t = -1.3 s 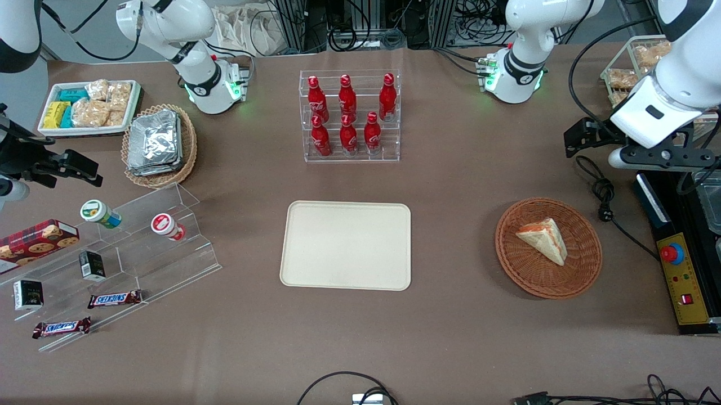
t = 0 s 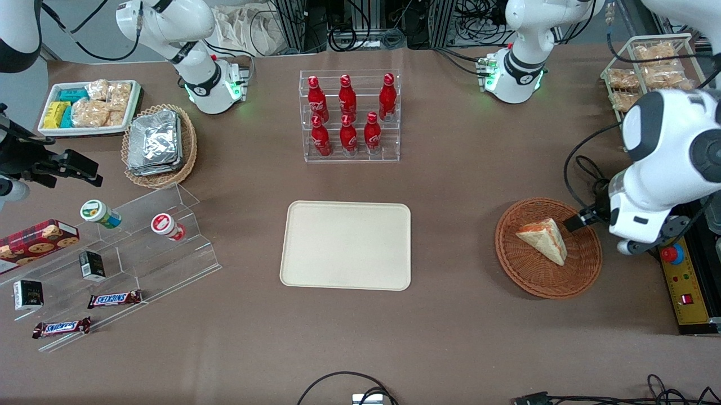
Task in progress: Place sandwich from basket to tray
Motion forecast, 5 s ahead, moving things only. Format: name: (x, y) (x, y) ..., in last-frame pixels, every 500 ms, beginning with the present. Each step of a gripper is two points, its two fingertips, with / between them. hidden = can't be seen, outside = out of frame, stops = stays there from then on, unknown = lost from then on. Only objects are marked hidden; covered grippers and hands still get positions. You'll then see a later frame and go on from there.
triangular sandwich: (544, 240) (544, 240) (544, 240) (544, 240) (550, 240) (554, 238) (498, 242) (442, 245) (397, 249) stops
gripper: (569, 225)/(602, 209) (544, 233)/(571, 217) (534, 236)/(558, 220) (535, 237)/(551, 226) (542, 234)/(550, 229) (561, 218)/(568, 217) (497, 198)/(505, 199) (415, 212)/(421, 214) (396, 233)/(402, 234) (397, 241)/(403, 242) (390, 240)/(401, 243)

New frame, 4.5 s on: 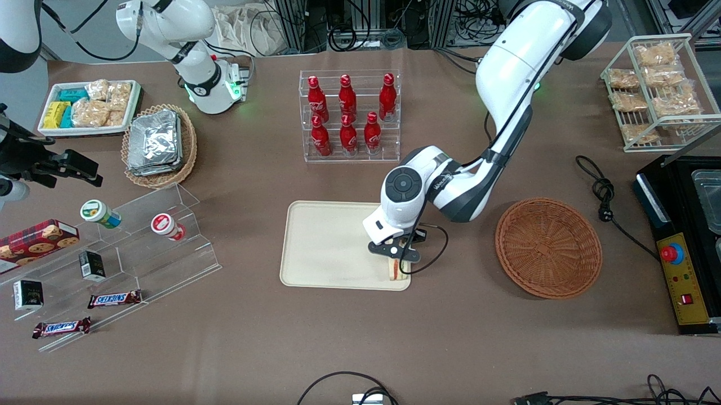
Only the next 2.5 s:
gripper: (397, 240)/(403, 242) (391, 240)/(401, 242) (378, 242)/(410, 247) (453, 252)/(490, 252) (535, 214)/(578, 213) (564, 179)/(609, 176)

